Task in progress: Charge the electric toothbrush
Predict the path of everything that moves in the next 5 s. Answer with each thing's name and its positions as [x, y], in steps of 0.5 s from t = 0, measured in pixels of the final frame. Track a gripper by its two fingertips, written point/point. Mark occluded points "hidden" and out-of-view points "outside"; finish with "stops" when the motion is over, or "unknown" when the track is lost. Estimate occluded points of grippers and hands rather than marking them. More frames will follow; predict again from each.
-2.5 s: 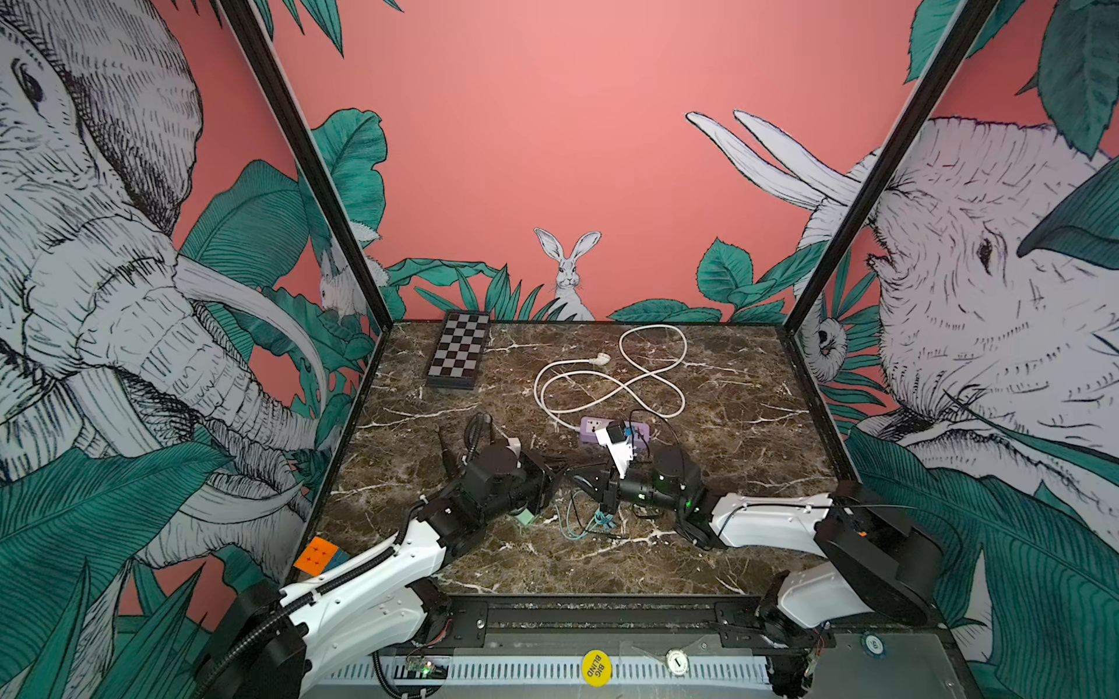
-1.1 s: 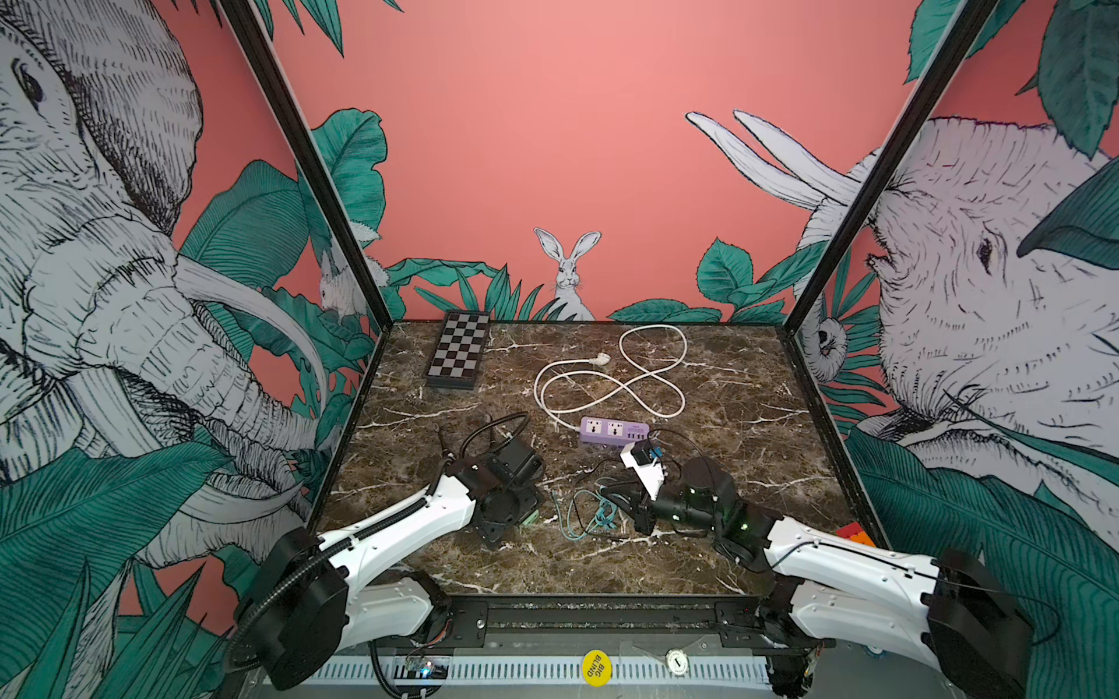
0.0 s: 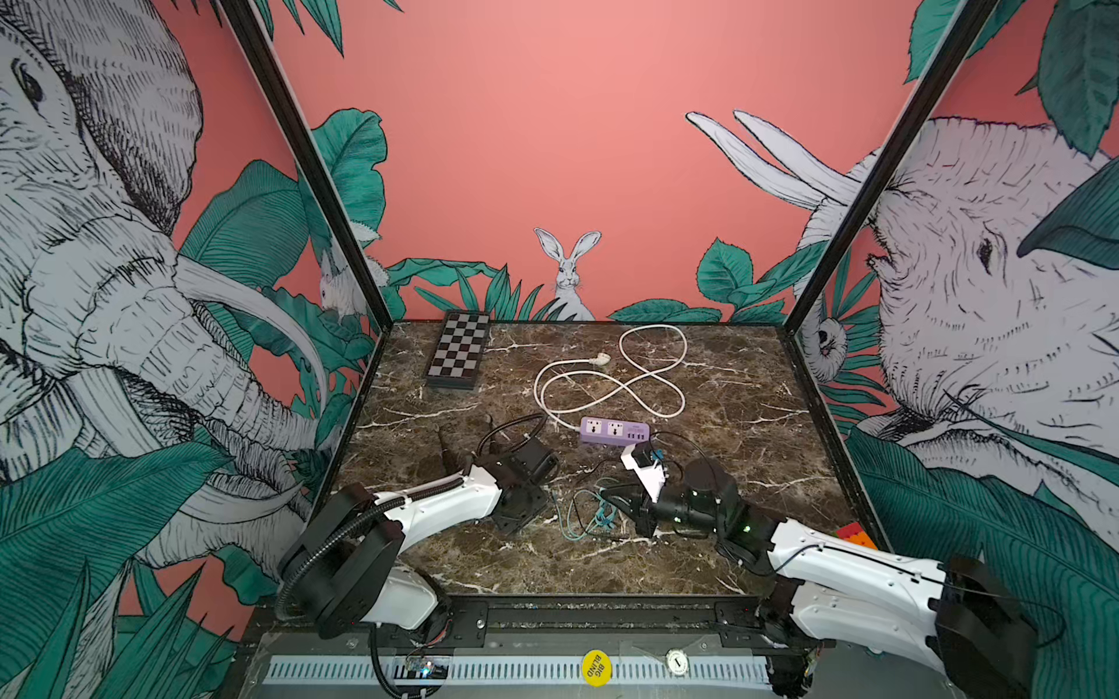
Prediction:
robot's left gripper: [520, 520]/[534, 509] [528, 492]/[541, 479] [550, 470]/[559, 453] [558, 468]/[567, 451] stops
robot's right gripper: [602, 495]/[603, 494] [602, 498]/[603, 497] [583, 484]/[584, 483] [577, 471]/[578, 470] [576, 471]/[577, 470] [575, 470]/[576, 468] [573, 467]/[574, 466] [573, 466]/[573, 465] stops

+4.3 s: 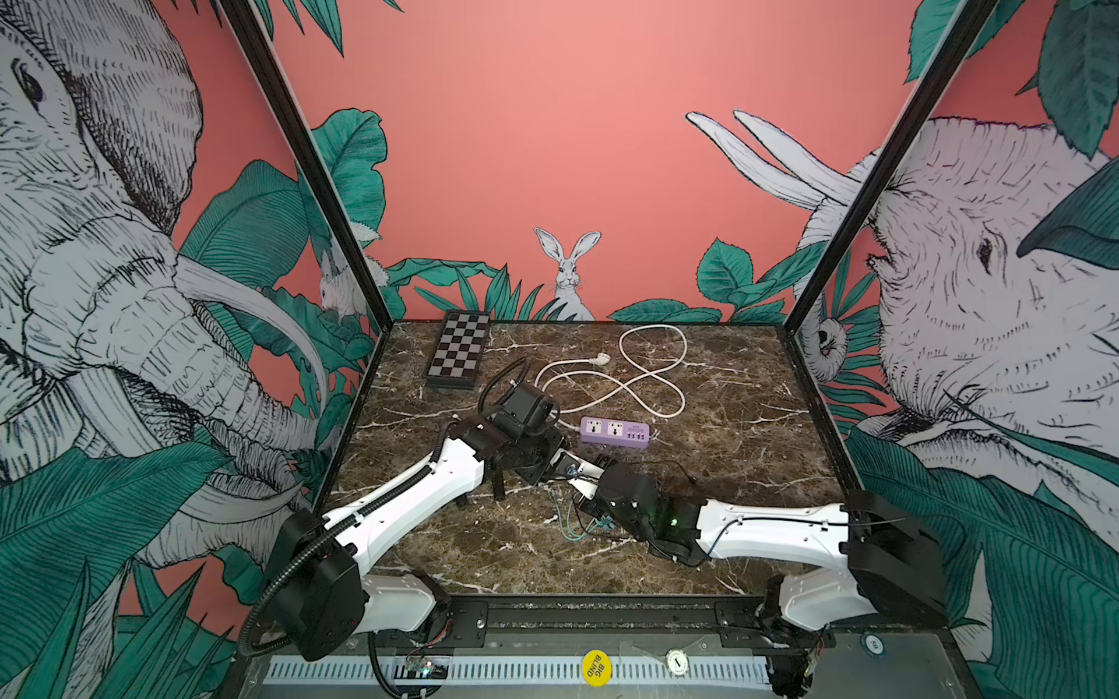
green charger plug: [563, 461] [563, 460] [566, 460] [565, 459] [564, 452] [571, 441] [574, 435] [576, 434] [578, 431] [579, 427] [586, 419]
robot's left gripper: [560, 466]/[570, 450] [559, 463]/[568, 446] [563, 464]/[572, 447] [557, 458]/[565, 441] [565, 454]/[571, 437] [573, 444]/[578, 428] [575, 440]/[580, 423] [575, 439]/[579, 422] [578, 434]/[581, 417] [576, 433]/[579, 416] [571, 440]/[577, 403]
robot's right gripper: [571, 463]/[572, 461] [570, 459]/[570, 458] [571, 463]/[575, 457] [581, 475]/[603, 447] [591, 416]/[623, 409] [580, 446]/[610, 440] [566, 439]/[591, 435] [565, 438]/[583, 436] [565, 431]/[577, 431] stops

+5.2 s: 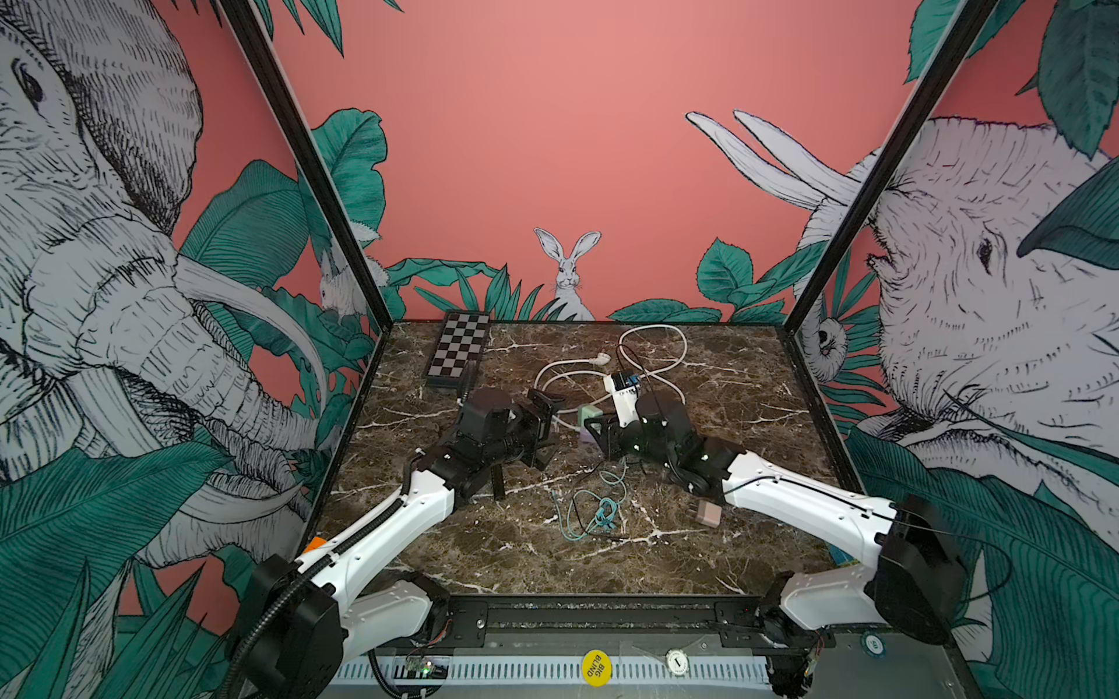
robot's left gripper: [559, 439]/[566, 399] [488, 439]/[519, 408] [447, 442]/[489, 421] [439, 446]/[483, 427] [440, 451]/[482, 429] [443, 452]/[484, 430] [445, 452]/[486, 430] stops

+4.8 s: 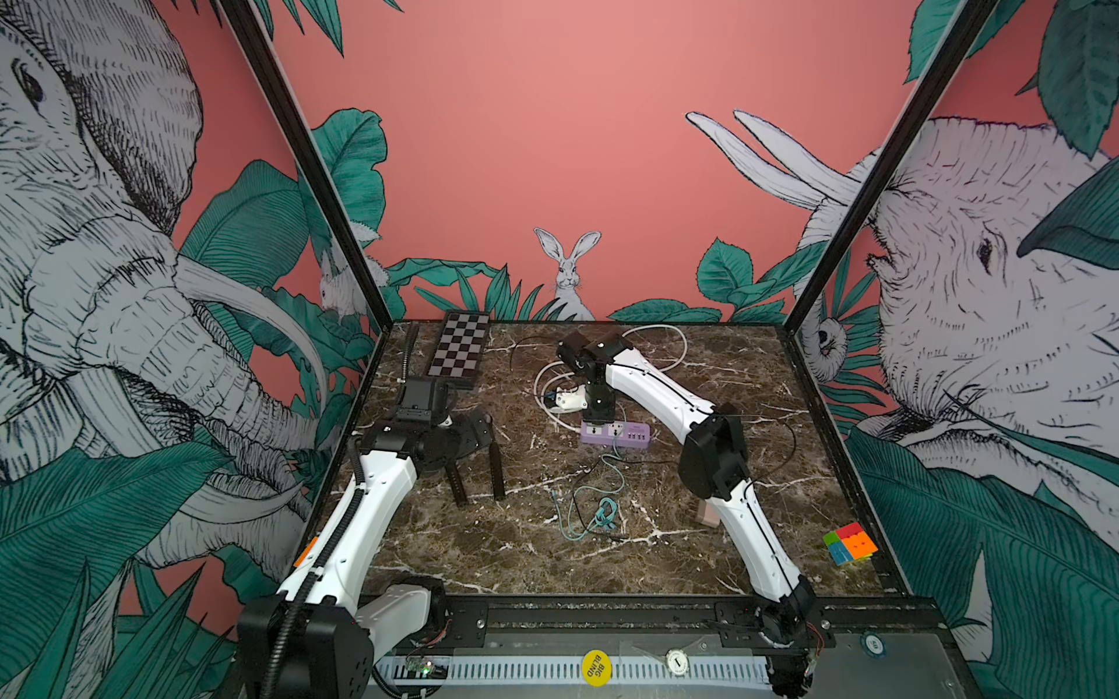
robot's right gripper: [597, 423]/[598, 414] [596, 425]/[597, 417] [598, 428]/[598, 420] [596, 426]/[597, 418] [600, 435]/[601, 412] [595, 415]/[600, 377] [585, 397]/[612, 362] [556, 495]/[588, 479] [567, 478]/[592, 477] stops

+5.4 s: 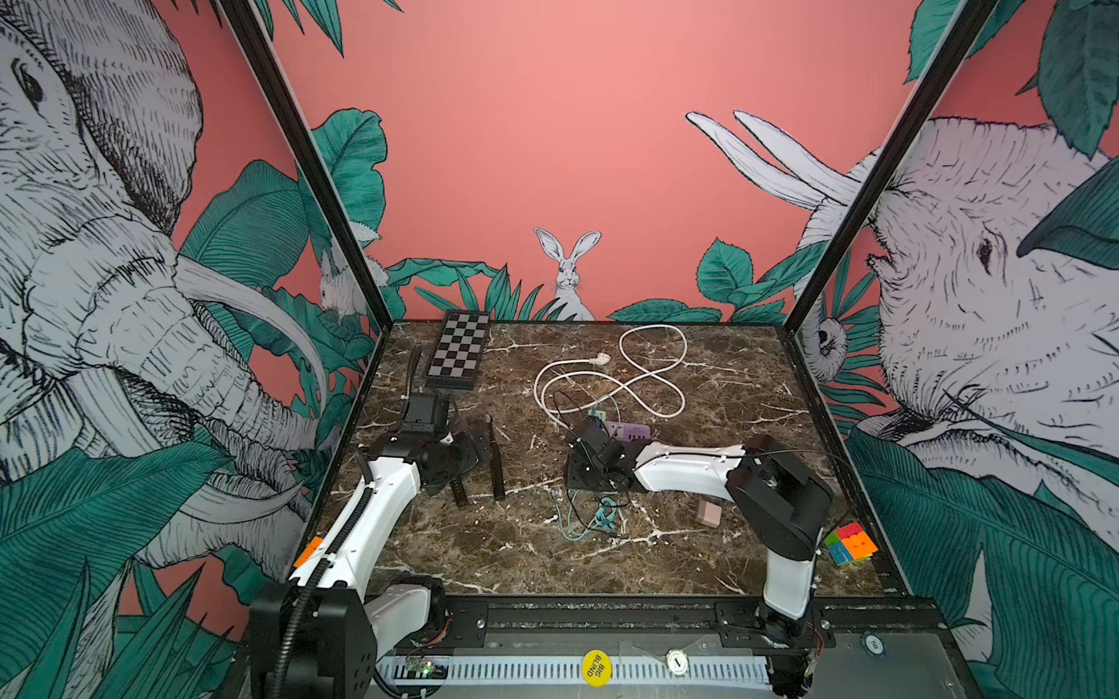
black charging cable: [612, 495] [613, 492] [618, 484] [626, 477] [628, 478] [632, 469] [647, 455] [699, 467] [715, 472] [699, 468] [696, 458]
robot's left gripper: [453, 476]/[490, 451] [454, 475]/[491, 450] [454, 475]/[492, 451] [455, 470]/[492, 446] [457, 471]/[494, 447] [458, 470]/[494, 446] [456, 471]/[493, 445] [458, 476]/[493, 449] [461, 484]/[495, 455] [461, 488]/[494, 460] [475, 484]/[506, 467]
robot's right gripper: [565, 474]/[579, 477] [568, 478]/[568, 478] [568, 465]/[568, 465] [589, 465]/[589, 465] [608, 463]/[608, 463] [564, 430]/[564, 430] [601, 396]/[601, 396] [702, 429]/[702, 429] [683, 440]/[684, 440] [639, 443]/[671, 435] [561, 497]/[595, 474]

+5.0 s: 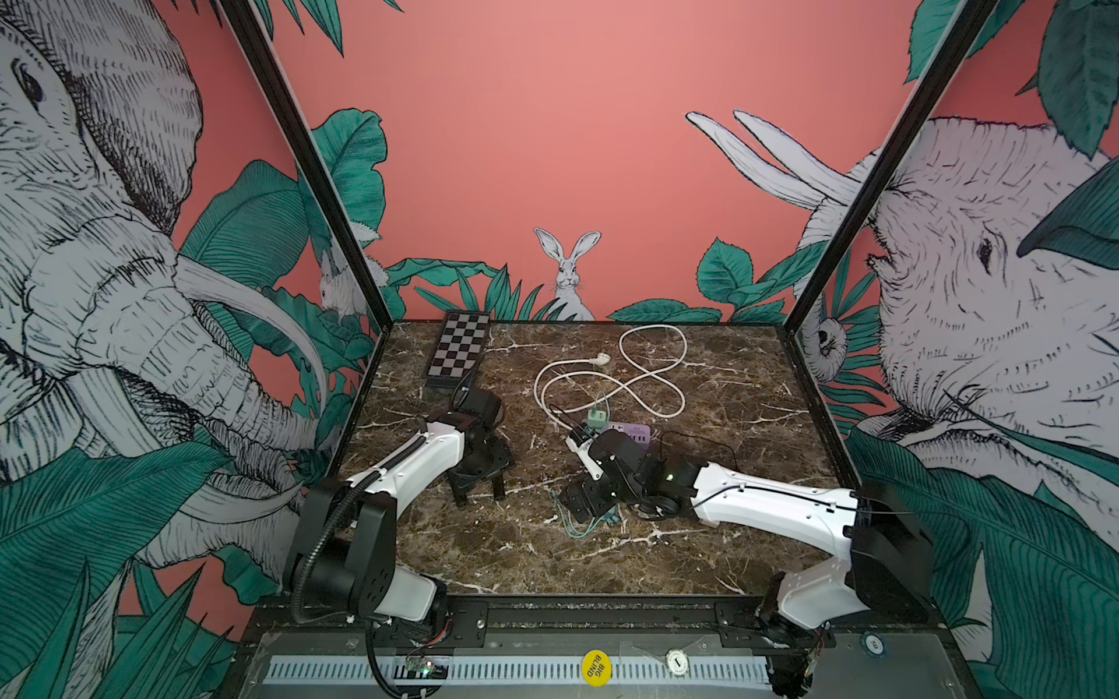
robot's left gripper: [475, 484]/[506, 467] [480, 488]/[503, 475] [482, 480]/[504, 470] [489, 474]/[501, 469] stops
robot's right gripper: [561, 497]/[595, 474] [543, 512]/[562, 496] [546, 503]/[559, 493] [554, 506]/[565, 498] [552, 508]/[561, 500] [554, 503]/[561, 498] stops

